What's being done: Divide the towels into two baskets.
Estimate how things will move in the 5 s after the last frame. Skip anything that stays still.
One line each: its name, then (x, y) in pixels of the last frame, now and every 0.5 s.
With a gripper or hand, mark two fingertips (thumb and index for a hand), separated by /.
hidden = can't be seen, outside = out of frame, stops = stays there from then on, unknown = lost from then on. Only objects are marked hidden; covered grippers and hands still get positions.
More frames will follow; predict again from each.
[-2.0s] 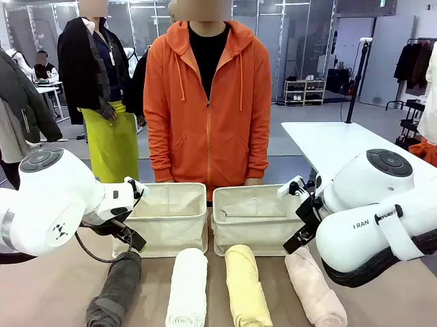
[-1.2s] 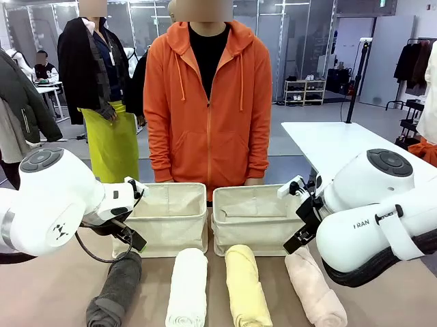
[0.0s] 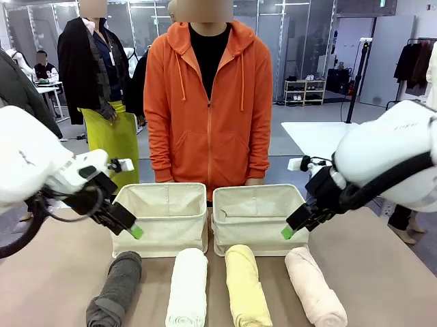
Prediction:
hand on the left: (173, 195)/(169, 203) (173, 195)/(169, 203) (173, 195)/(169, 203) (176, 195)/(172, 203) (184, 193)/(179, 202) (186, 192)/(181, 201) (178, 191)/(173, 200) (171, 190)/(166, 199) (165, 192)/(160, 200) stops
hand on the right: (247, 193)/(251, 202) (247, 193)/(251, 202) (247, 193)/(251, 202) (248, 190)/(252, 199) (254, 179)/(260, 191) (259, 170)/(267, 185) (254, 172)/(262, 188) (249, 174)/(257, 190) (245, 173)/(255, 189) stops
robot's left gripper: (140, 236)/(122, 232) (86, 204)/(83, 220) outside outside outside stops
robot's right gripper: (307, 230)/(285, 235) (345, 218)/(335, 199) outside outside outside outside outside outside (428, 237)/(420, 207) (369, 240)/(350, 220) (331, 251)/(306, 240)

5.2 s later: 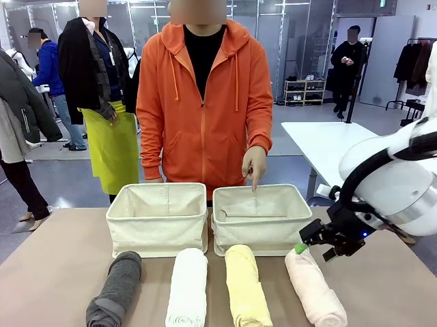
rolled pale pink towel: (315, 289) (315, 289) (315, 290) (316, 290) (316, 287) (317, 284) (320, 275) (312, 243) (287, 193) (264, 190) (265, 196)
robot's right gripper: (324, 260)/(297, 251) (321, 271)/(294, 267) (315, 281)/(288, 280) (307, 284)/(294, 285) (305, 281)/(293, 284) (300, 275)/(290, 282) (305, 278)/(295, 284) (300, 245)/(295, 255) (269, 190)/(269, 201) (253, 188)/(254, 197) (254, 195)/(255, 204)

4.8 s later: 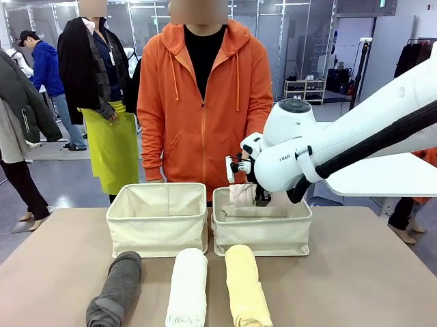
rolled pale pink towel: (265, 196) (265, 197) (258, 210) (257, 213) stops
hand on the left: (163, 193)/(158, 201) (163, 193)/(158, 202) (163, 194)/(158, 202) (164, 194)/(159, 202) (165, 194)/(160, 202) (166, 194)/(161, 202) (166, 194)/(162, 202) (166, 194)/(161, 202) (165, 190)/(160, 198) (162, 182)/(156, 188) (158, 174)/(153, 178)
hand on the right: (245, 177)/(255, 193) (246, 186)/(252, 197) (246, 191)/(251, 200) (247, 192)/(251, 201) (247, 192)/(251, 201) (247, 192)/(252, 201) (248, 192)/(252, 201) (248, 192)/(252, 201) (249, 192)/(253, 201) stops
robot's right gripper: (255, 193)/(256, 203) (254, 193)/(255, 207) (253, 188)/(255, 206) (254, 185)/(256, 207) (253, 186)/(255, 207) (253, 186)/(255, 207) (273, 184)/(270, 203) (324, 181)/(315, 188) (407, 205)/(404, 196) outside outside

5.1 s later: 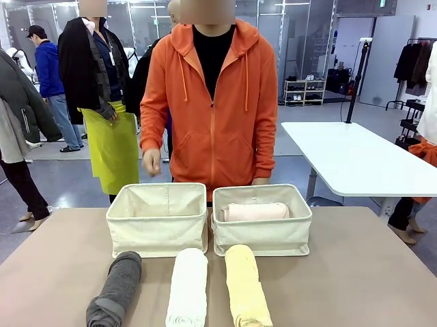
hand on the left: (158, 172)/(152, 176) (167, 174)/(159, 191) (169, 174)/(161, 193) (164, 173)/(156, 191) (162, 173)/(155, 191) (161, 174)/(154, 192) (160, 174)/(153, 192) stops
hand on the right: (252, 192)/(256, 201) (264, 189)/(268, 198) (272, 187)/(276, 196) (262, 192)/(266, 201) (258, 192)/(262, 200) (254, 191)/(258, 200) stops
robot's left gripper: outside outside outside (18, 200)/(10, 229) (68, 217)/(47, 238) (114, 252)/(83, 265) (128, 263)/(96, 272) (136, 275)/(104, 282) (137, 296)/(110, 299) (126, 303)/(113, 304) (127, 301)/(112, 303)

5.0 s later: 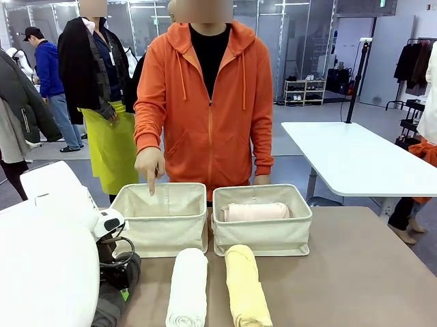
rolled dark gray towel: (112, 293) (114, 291) (112, 276) (110, 262) (113, 259) (123, 238) (140, 208) (155, 192) (157, 188) (158, 197) (160, 211)
hand on the left: (160, 177)/(152, 196) (160, 177)/(152, 196) (160, 178)/(153, 196) (160, 178)/(153, 197) (160, 178)/(153, 197) (159, 178)/(152, 196) (160, 177)/(153, 195) (163, 177)/(156, 194) (171, 175)/(165, 190) (172, 181)/(167, 193) (172, 188)/(167, 198)
robot's left gripper: (127, 301)/(112, 303) (128, 300)/(114, 300) (130, 314)/(122, 306) (112, 289)/(113, 275) (111, 282)/(113, 268) (119, 245)/(125, 229) (134, 219)/(139, 205) (152, 201)/(155, 189) (151, 195)/(154, 185) (156, 200)/(160, 180) (157, 200)/(161, 179)

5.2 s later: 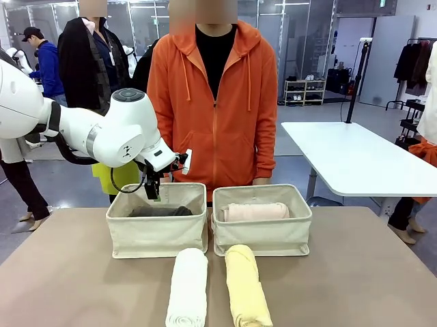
hand on the left: (171, 191)/(167, 200) (171, 192)/(166, 201) (171, 192)/(166, 201) (169, 192)/(164, 200) (167, 191)/(162, 200) (169, 191)/(165, 200) (171, 186)/(166, 195) (169, 176)/(162, 188) (166, 170)/(158, 186) (164, 169)/(156, 186) (161, 169)/(154, 186)
hand on the right: (253, 192)/(257, 201) (252, 192)/(257, 201) (251, 193)/(256, 202) (251, 193)/(255, 202) (251, 193)/(255, 202) (254, 193)/(258, 202) (260, 193)/(264, 202) (268, 190)/(272, 199) (269, 188)/(273, 197) (259, 190)/(263, 199) (249, 191)/(253, 200)
robot's left gripper: (158, 199)/(162, 177) (158, 200)/(162, 179) (158, 200)/(163, 179) (160, 199)/(162, 179) (107, 192)/(112, 186) (14, 215)/(15, 224) outside outside outside outside (88, 225)/(67, 247)

